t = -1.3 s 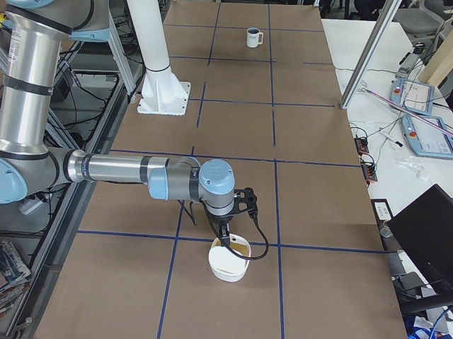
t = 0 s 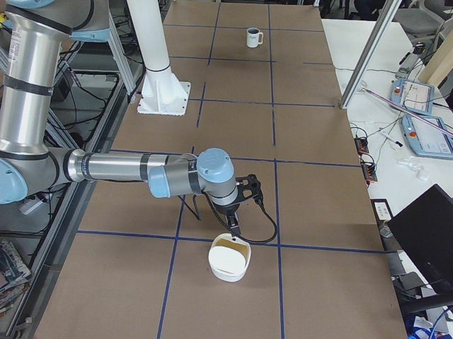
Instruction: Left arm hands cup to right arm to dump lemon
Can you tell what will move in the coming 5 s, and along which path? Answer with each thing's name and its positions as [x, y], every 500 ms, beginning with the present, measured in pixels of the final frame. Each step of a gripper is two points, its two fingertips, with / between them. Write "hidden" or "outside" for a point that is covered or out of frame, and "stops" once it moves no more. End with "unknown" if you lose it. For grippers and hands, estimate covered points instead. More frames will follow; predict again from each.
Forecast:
white mug: [253, 37] [253, 37] [253, 37] [253, 37] [253, 37] [256, 35] [259, 32] [262, 29] [262, 36] [261, 47] [263, 53]
robot's left gripper: outside outside [258, 9]/[257, 15] [255, 23]/[255, 29] [253, 28]/[252, 33] [251, 33]/[251, 36] [253, 32]/[253, 32] [258, 25]/[258, 25] [260, 31]/[260, 32] [256, 44]/[256, 44] [255, 50]/[256, 50]
robot's right gripper: [230, 207]/[236, 231] [230, 205]/[237, 229] [229, 206]/[236, 229] [229, 206]/[236, 230] [230, 206]/[236, 230] [229, 206]/[236, 230] [229, 206]/[236, 230] [237, 197]/[247, 220] [253, 167]/[270, 182] [262, 125]/[280, 136] [258, 87]/[274, 94]

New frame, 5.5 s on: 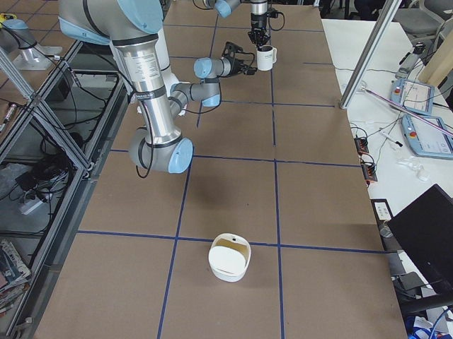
white mug: [265, 58] [263, 59] [260, 59] [257, 60] [253, 59] [251, 58] [249, 56] [248, 55] [252, 61] [260, 70] [265, 86]
robot's left gripper: [258, 54]/[259, 54] [256, 57]/[256, 57] [252, 57]/[253, 57] [249, 56]/[249, 57] [246, 56]/[247, 56] [242, 54]/[243, 54] [239, 52]/[240, 52] [233, 36]/[239, 38] [239, 35]/[242, 40] [243, 32]/[242, 40] [242, 31]/[241, 40]
robot's right gripper: [245, 63]/[257, 70] [243, 60]/[255, 66] [243, 60]/[255, 65] [243, 59]/[255, 65] [243, 59]/[256, 65] [243, 60]/[256, 65] [244, 59]/[255, 64] [243, 59]/[254, 64] [244, 61]/[254, 68] [252, 68]/[260, 79] [272, 89]/[280, 100]

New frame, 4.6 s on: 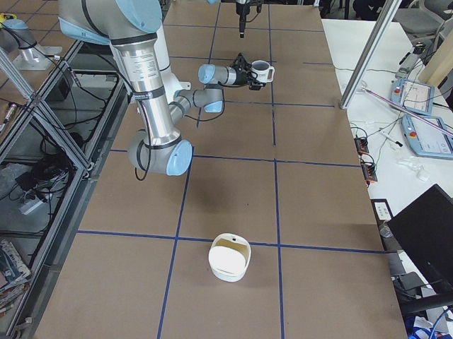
white mug: [262, 72] [267, 91] [271, 111] [266, 135] [249, 165] [235, 190] [234, 204] [233, 205] [233, 204] [228, 211] [225, 214]
yellow-green lemon: hidden hidden hidden hidden hidden [231, 191] [231, 202] hidden hidden hidden [226, 246]
robot's right gripper: [257, 74]/[264, 84] [277, 96]/[284, 106] [275, 113]/[281, 127] [262, 130]/[267, 147] [246, 162]/[252, 181] [233, 183]/[237, 205] [234, 191]/[235, 212] [239, 188]/[237, 205] [237, 190]/[234, 200] [232, 201]/[230, 203] [229, 206]/[227, 202]

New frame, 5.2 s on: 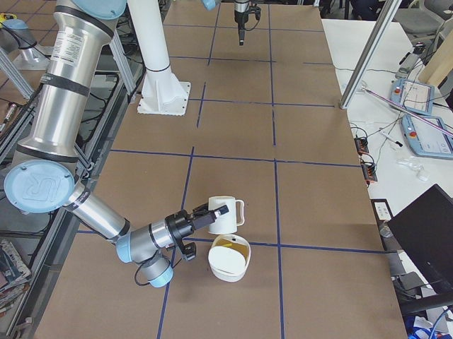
white mug: [224, 215] [224, 216] [223, 217] [232, 209] [242, 201] [251, 193] [264, 165] [276, 135] [283, 109] [280, 91] [271, 76]
robot's left gripper: [240, 39]/[241, 47] [240, 39]/[241, 47] [240, 39]/[241, 47] [240, 39]/[241, 47] [240, 39]/[241, 47] [240, 39]/[241, 48] [243, 40]/[243, 47] [248, 40]/[247, 46] [251, 45]/[250, 51] [251, 44]/[253, 50] [255, 48]/[258, 52]
robot's right gripper: [229, 207]/[227, 201] [229, 208]/[226, 202] [228, 208]/[226, 204] [233, 205]/[232, 209] [247, 191]/[245, 205] [258, 167]/[257, 188] [270, 141]/[271, 164] [273, 128]/[282, 146] [279, 107]/[290, 117] [279, 91]/[288, 98] [269, 79]/[277, 85]

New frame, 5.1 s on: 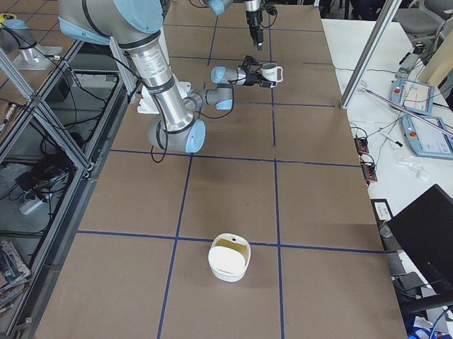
white mug: [270, 75] [266, 72] [263, 70] [263, 69] [263, 69] [263, 68] [263, 68] [271, 66] [277, 58] [282, 49] [268, 40]
robot's left gripper: [256, 48]/[259, 52] [262, 53]/[266, 56] [262, 55]/[266, 59] [261, 58]/[264, 61] [258, 60]/[262, 63] [258, 63]/[259, 64] [258, 63]/[259, 64] [264, 62]/[265, 62] [277, 52]/[278, 53] [279, 44]/[279, 44] [267, 35]/[267, 36]
robot's right gripper: [268, 78]/[276, 84] [262, 75]/[269, 81] [260, 72]/[267, 78] [260, 71]/[267, 78] [260, 71]/[267, 77] [260, 70]/[267, 76] [259, 71]/[267, 77] [259, 71]/[267, 78] [257, 71]/[266, 78] [256, 67]/[264, 74] [270, 69]/[278, 76]

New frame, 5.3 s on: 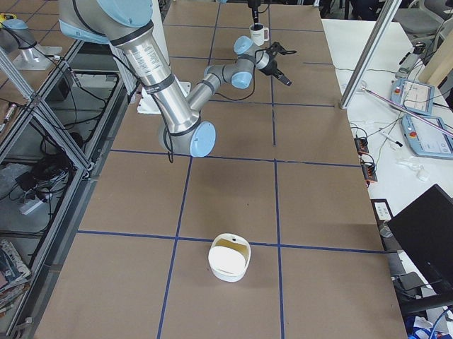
white mug: [258, 35] [254, 37] [249, 38] stops
robot's left gripper: [257, 30]/[257, 31] [248, 29]/[249, 29] [247, 33]/[247, 34] [248, 32]/[248, 32] [251, 25]/[251, 27] [255, 1]/[252, 8] outside stops
robot's right gripper: [280, 76]/[289, 84] [291, 91]/[300, 101] [301, 96]/[311, 109] [302, 105]/[314, 119] [301, 116]/[313, 131] [299, 140]/[312, 157] [281, 174]/[292, 194] [256, 201]/[263, 224] [235, 213]/[238, 237] stops

